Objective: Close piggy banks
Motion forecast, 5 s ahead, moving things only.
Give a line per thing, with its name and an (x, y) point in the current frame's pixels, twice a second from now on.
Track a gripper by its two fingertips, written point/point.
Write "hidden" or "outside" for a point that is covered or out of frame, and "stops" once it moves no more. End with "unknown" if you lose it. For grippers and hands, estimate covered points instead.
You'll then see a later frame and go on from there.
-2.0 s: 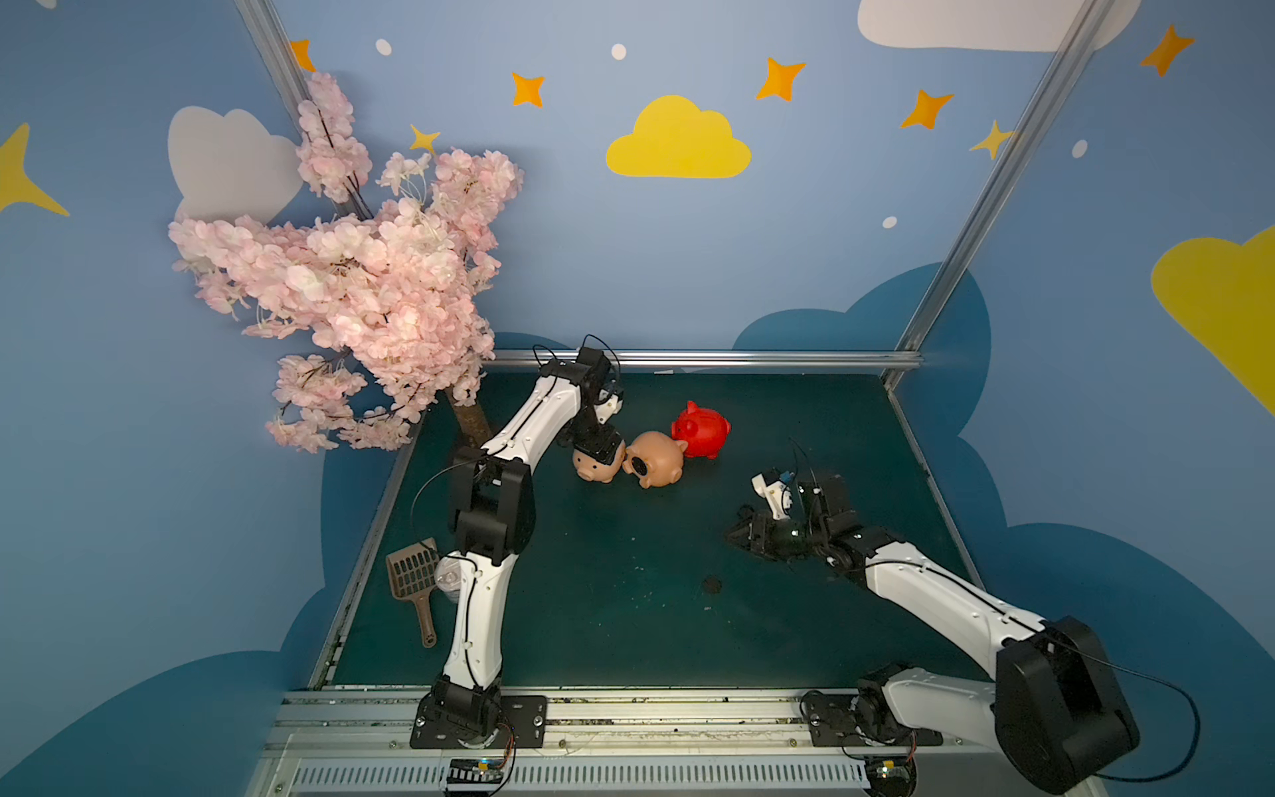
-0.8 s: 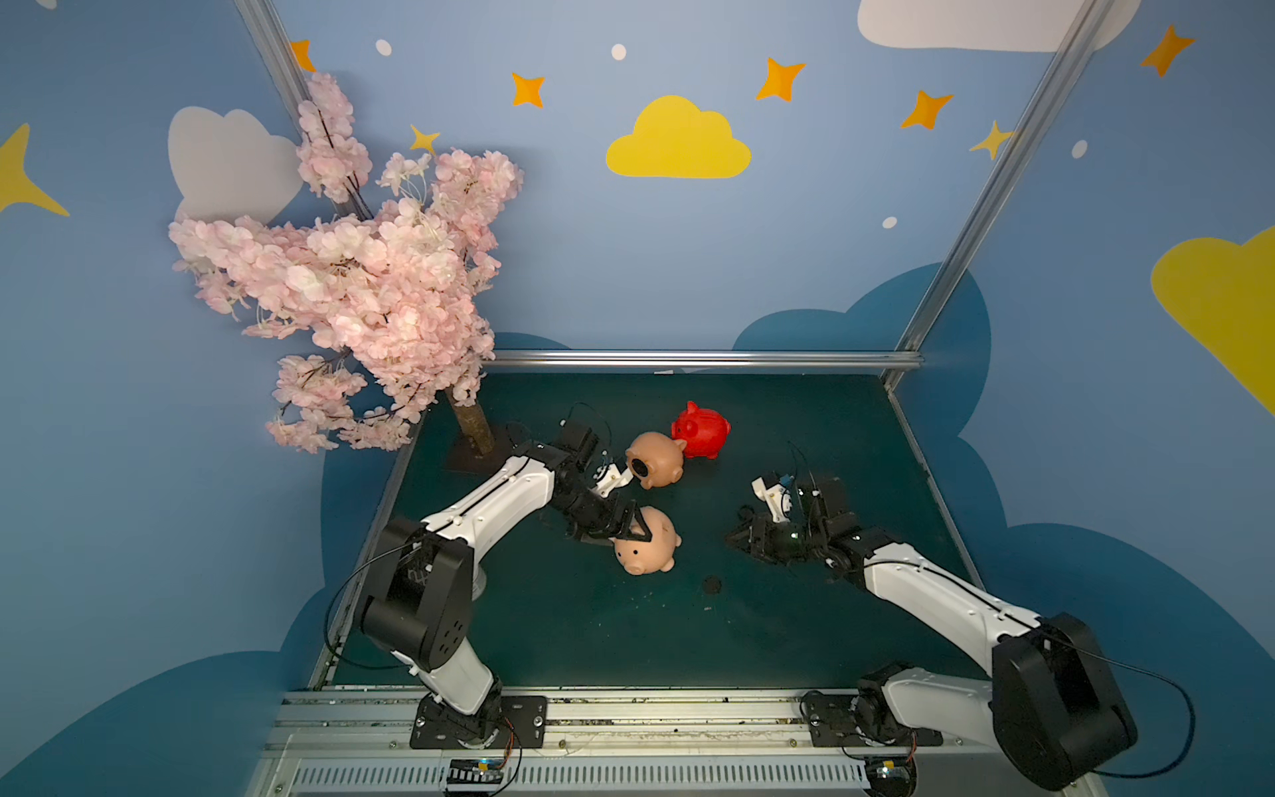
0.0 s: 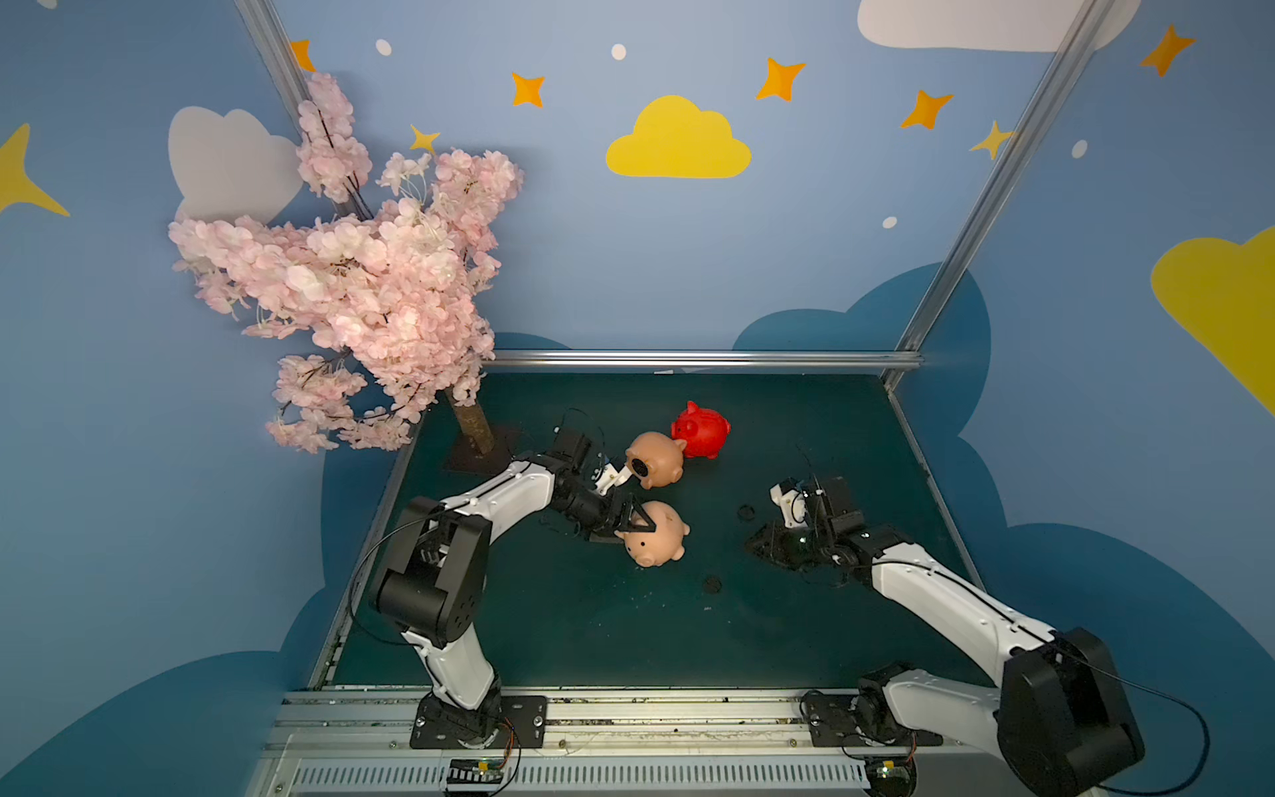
peach piggy bank: (655, 534) (651, 536) (648, 535) (643, 534) (636, 534) stops
left gripper: (655, 528)/(645, 512) (653, 528)/(643, 512) (651, 527)/(641, 511) (647, 525)/(638, 509) (636, 522)/(629, 505) (623, 520)/(617, 502) stops
right gripper: (747, 548)/(749, 538) (749, 538)/(751, 528) (746, 529)/(746, 518) (744, 521)/(743, 510) (746, 518)/(741, 508) (750, 514)/(739, 506) (755, 507)/(737, 500) (755, 512)/(737, 506) stops

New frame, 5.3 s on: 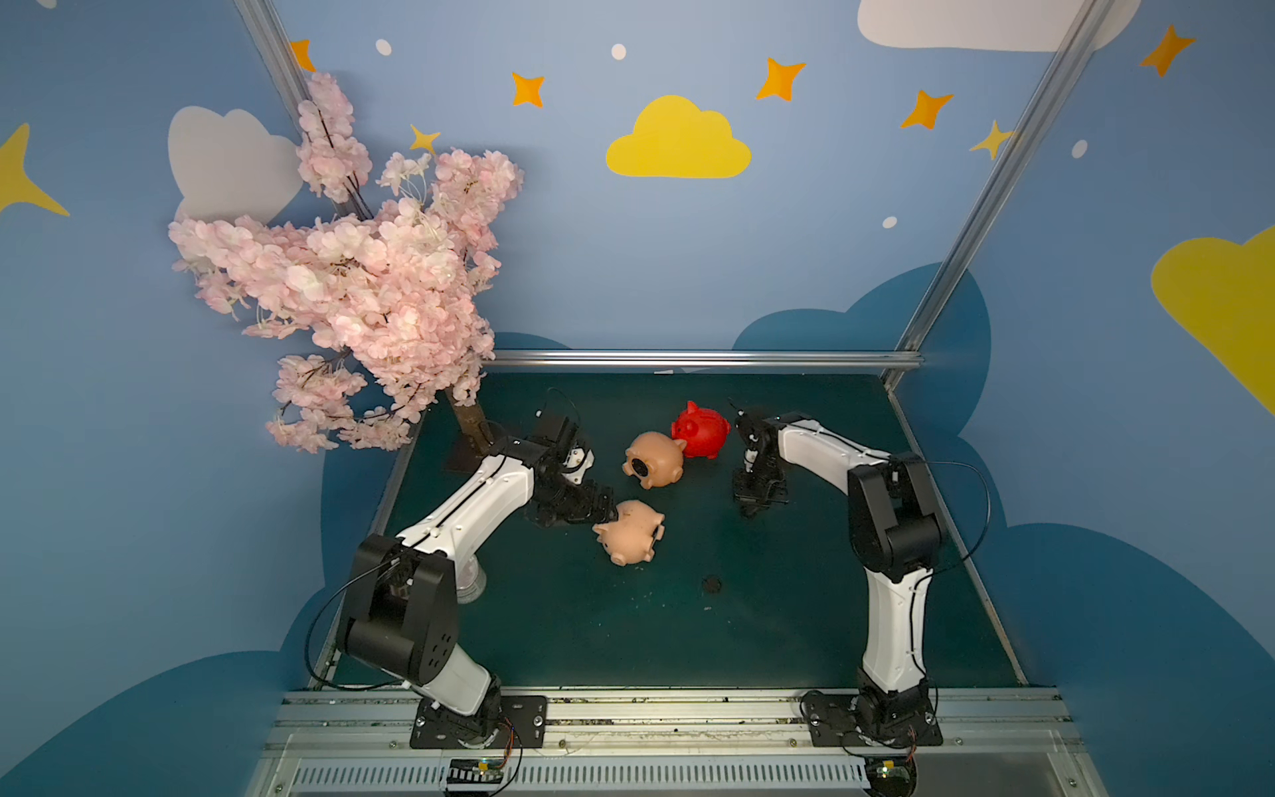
black round plug: (747, 512) (748, 492) (745, 493) (739, 509) (735, 520) (731, 522) (729, 524) (727, 528) (722, 532) (711, 535) (697, 536)
left gripper: (618, 518)/(612, 498) (622, 510)/(620, 490) (638, 520)/(641, 499) (649, 536)/(658, 513) stops
right gripper: (755, 514)/(741, 510) (753, 495)/(743, 488) (748, 498)/(742, 489) (741, 515)/(740, 503) (737, 526)/(737, 514) (733, 528)/(733, 516) (731, 530)/(731, 518) (729, 534)/(729, 522) (724, 538)/(724, 527) (713, 541)/(713, 529) (699, 541)/(699, 530)

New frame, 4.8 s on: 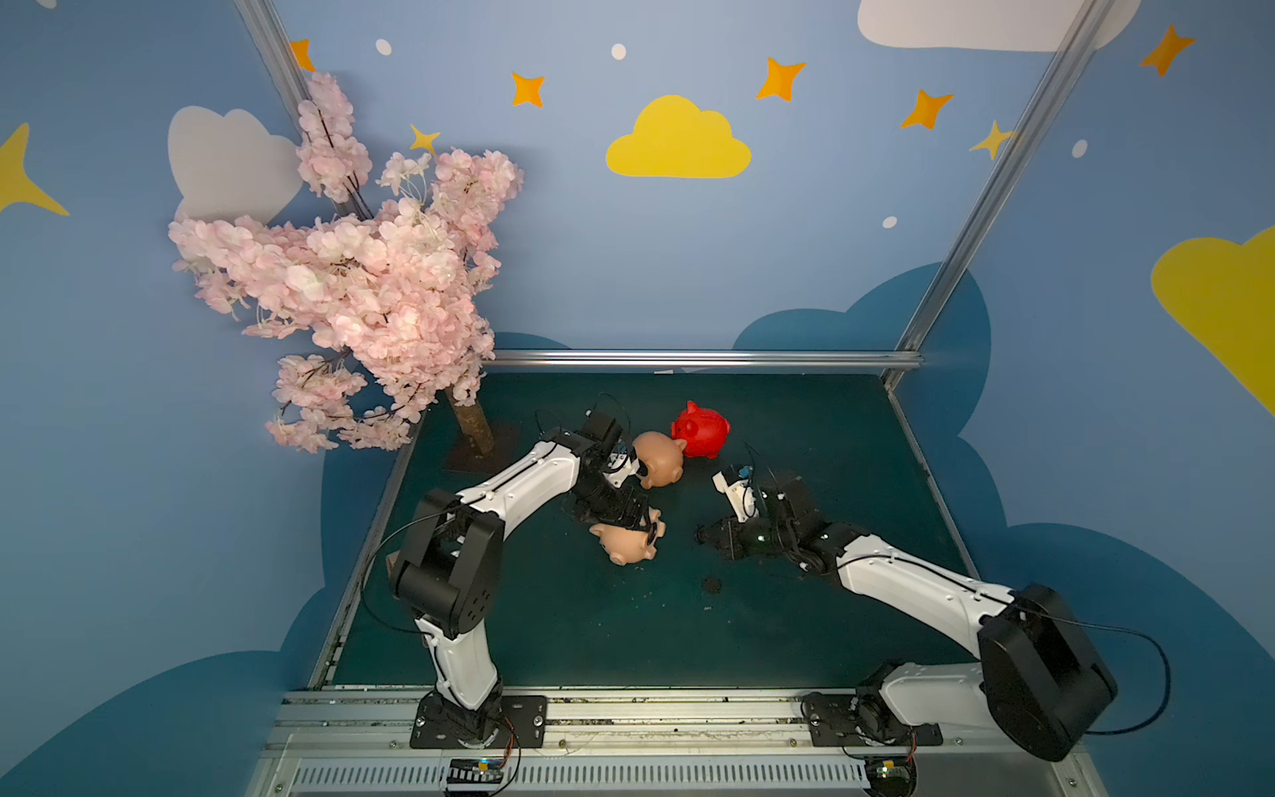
black round plug: (701, 536) (690, 536) (683, 536) (678, 534) (671, 532) (664, 532) (658, 530) stops
right gripper: (703, 542)/(703, 530) (692, 541)/(692, 530) (685, 540)/(686, 530) (680, 538)/(682, 528) (673, 536)/(675, 526) (666, 535)/(668, 526) (660, 534)/(662, 524) stops

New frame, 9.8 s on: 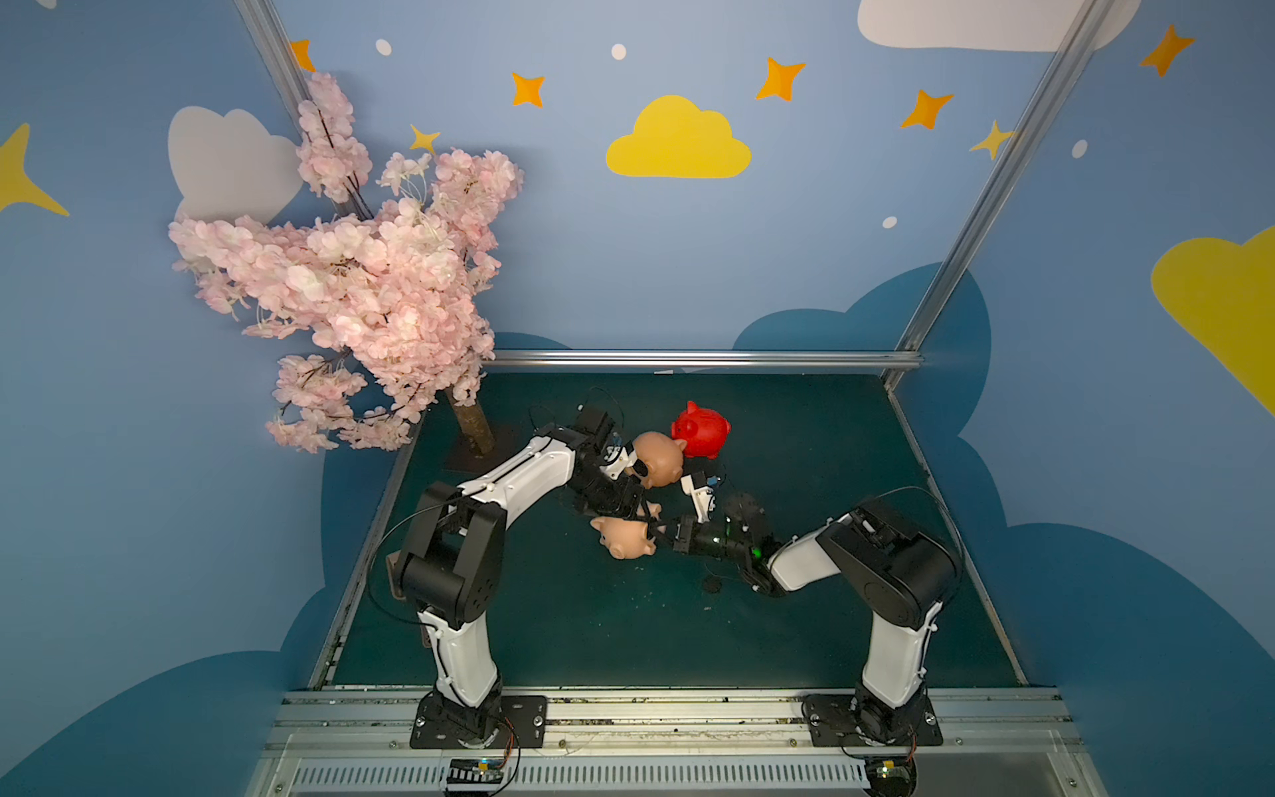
peach piggy bank: (626, 528) (626, 528) (628, 528) (637, 538) (640, 542) (610, 530) (590, 505) (582, 480) (584, 461) (579, 455) (578, 452)
left gripper: (649, 524)/(649, 506) (649, 524)/(649, 506) (651, 524)/(651, 506) (659, 534)/(663, 514) (663, 544)/(669, 522) (634, 528)/(643, 510) (612, 499)/(620, 483) (603, 472)/(609, 456) (605, 451)/(611, 435) (620, 434)/(628, 414) (647, 421)/(660, 401)
right gripper: (655, 536)/(655, 524) (655, 538)/(655, 522) (665, 540)/(665, 524) (689, 536)/(689, 520) (701, 538)/(701, 522) (707, 538)/(707, 522) (718, 536)/(719, 521) (732, 534)/(734, 520) (744, 534)/(745, 520) (757, 531)/(758, 516) (779, 523)/(779, 509)

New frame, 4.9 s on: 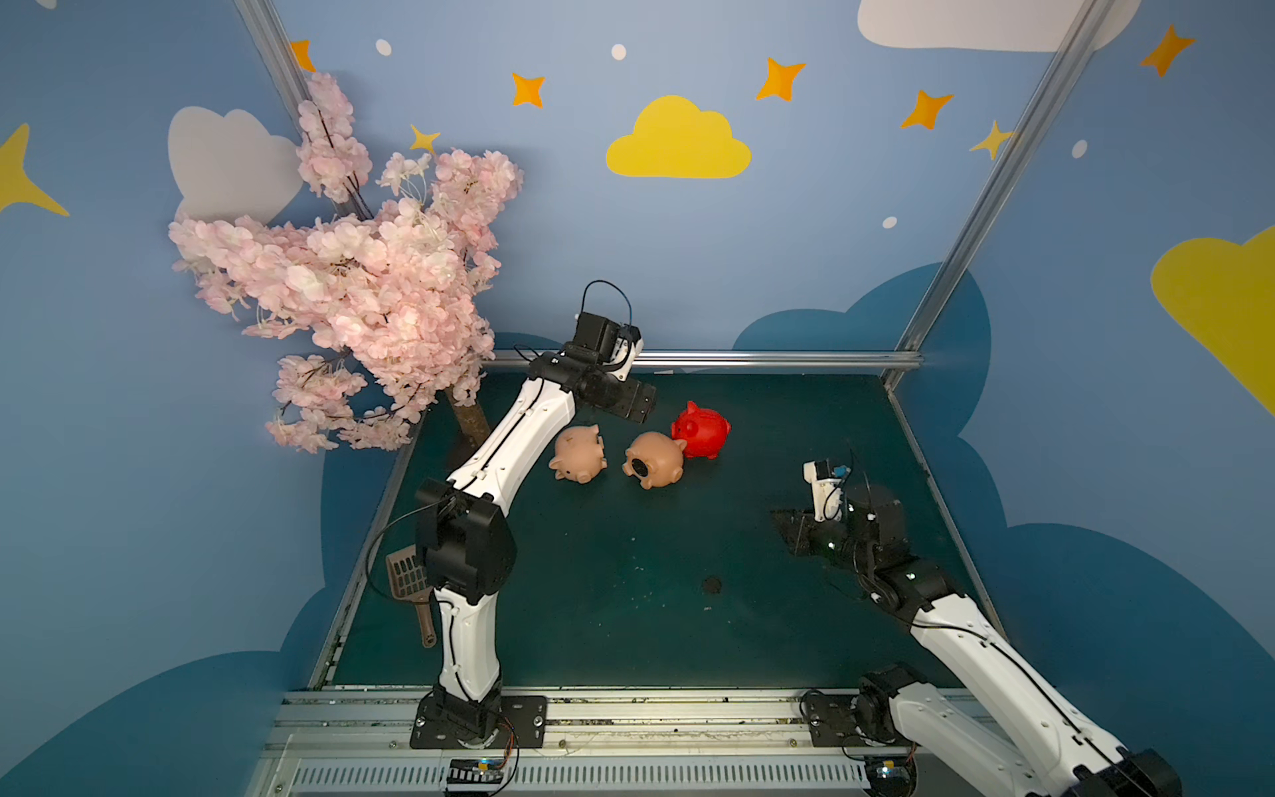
red piggy bank: (699, 430) (699, 430) (699, 430) (699, 430) (699, 430) (699, 430) (704, 436) (718, 455) (726, 475) (729, 492) (729, 492)
left gripper: (641, 420)/(653, 398) (662, 424)/(680, 408) (671, 430)/(689, 414) (686, 434)/(704, 420) (692, 437)/(707, 428) (693, 438)/(706, 430) (698, 445)/(710, 437) (713, 465)/(723, 457) (724, 485)/(735, 477) (731, 502)/(745, 494) (729, 504)/(743, 494)
right gripper: (773, 526)/(773, 512) (795, 513)/(795, 499) (802, 508)/(804, 494) (801, 510)/(803, 496) (799, 509)/(801, 495) stops

